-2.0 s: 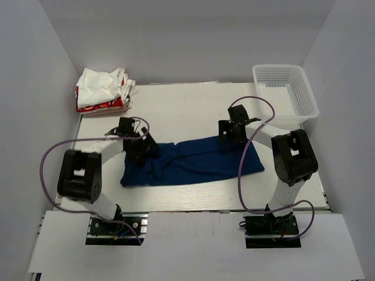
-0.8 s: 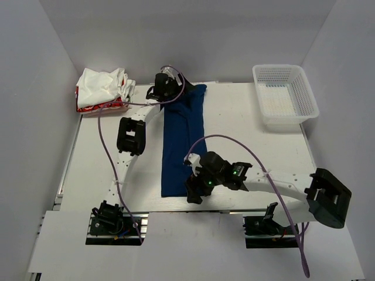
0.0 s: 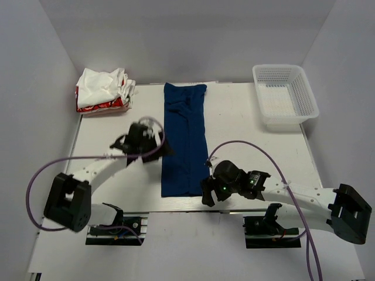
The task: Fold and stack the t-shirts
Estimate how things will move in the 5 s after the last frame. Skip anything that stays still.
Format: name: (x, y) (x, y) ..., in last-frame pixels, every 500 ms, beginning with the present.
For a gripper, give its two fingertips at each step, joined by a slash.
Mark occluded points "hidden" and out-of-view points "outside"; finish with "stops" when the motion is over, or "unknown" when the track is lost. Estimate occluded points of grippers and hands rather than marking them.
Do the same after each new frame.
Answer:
blue t-shirt with cartoon print: (185, 141) (185, 141) (185, 141) (185, 140) (185, 130) (185, 122) (184, 119) (184, 119) (184, 119) (184, 123) (184, 132)
robot's left gripper: (159, 158)/(174, 152) (155, 194)/(168, 189) (167, 197)/(167, 197) (166, 188)/(166, 188) (172, 166)/(172, 166) (171, 131)/(171, 131) (166, 117)/(176, 113) (154, 142)/(170, 137) (162, 151)/(169, 148) (167, 150)/(167, 150) (165, 151)/(165, 151)
robot's right gripper: (202, 202)/(216, 193) (203, 202)/(217, 194) (204, 197)/(210, 194) (208, 191)/(208, 191) (204, 169)/(204, 169) (203, 135)/(203, 135) (195, 119)/(204, 118) (197, 139)/(213, 138) (196, 149)/(210, 149) (203, 150)/(203, 150) (209, 154)/(209, 154)

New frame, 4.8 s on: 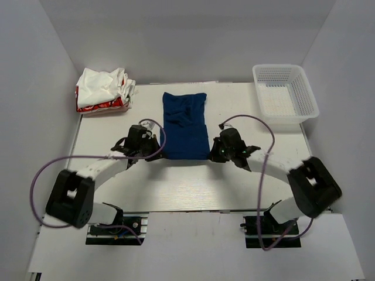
blue t-shirt with cartoon print: (185, 127) (183, 140) (186, 137) (181, 129) (179, 129) (179, 129) (179, 131) (179, 131) (180, 130) (184, 127) (155, 114)
robot's left gripper: (166, 155)/(166, 155) (166, 143)/(166, 143) (165, 125)/(165, 125) (159, 115)/(159, 115) (152, 110)/(166, 103) (166, 134)/(178, 127) (164, 132)/(176, 126) (156, 131)/(170, 126) (156, 135)/(168, 130) (168, 125)/(168, 125) (142, 101)/(142, 101)
robot's right gripper: (208, 156)/(208, 156) (209, 149)/(209, 149) (206, 122)/(206, 122) (195, 106)/(197, 106) (189, 108)/(203, 108) (184, 135)/(194, 137) (192, 130)/(203, 131) (205, 110)/(221, 110) (210, 116)/(226, 116) (213, 117)/(229, 117) (213, 122)/(229, 121)

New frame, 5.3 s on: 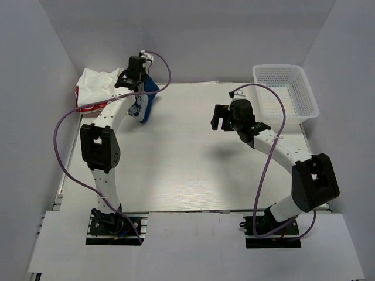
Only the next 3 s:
blue t-shirt with cartoon print: (140, 97) (124, 86) (111, 83) (105, 87) stops
robot's left gripper: (131, 83)/(131, 83) (108, 60)/(108, 60) (92, 79)/(92, 79) (88, 82)/(88, 82) (76, 79)/(93, 78) (99, 88)/(118, 83) unknown
robot's right gripper: (212, 121)/(229, 121) (210, 123)/(226, 123) (208, 124)/(224, 124) (208, 125)/(225, 125) (208, 127)/(224, 127) (210, 130)/(226, 130) unknown

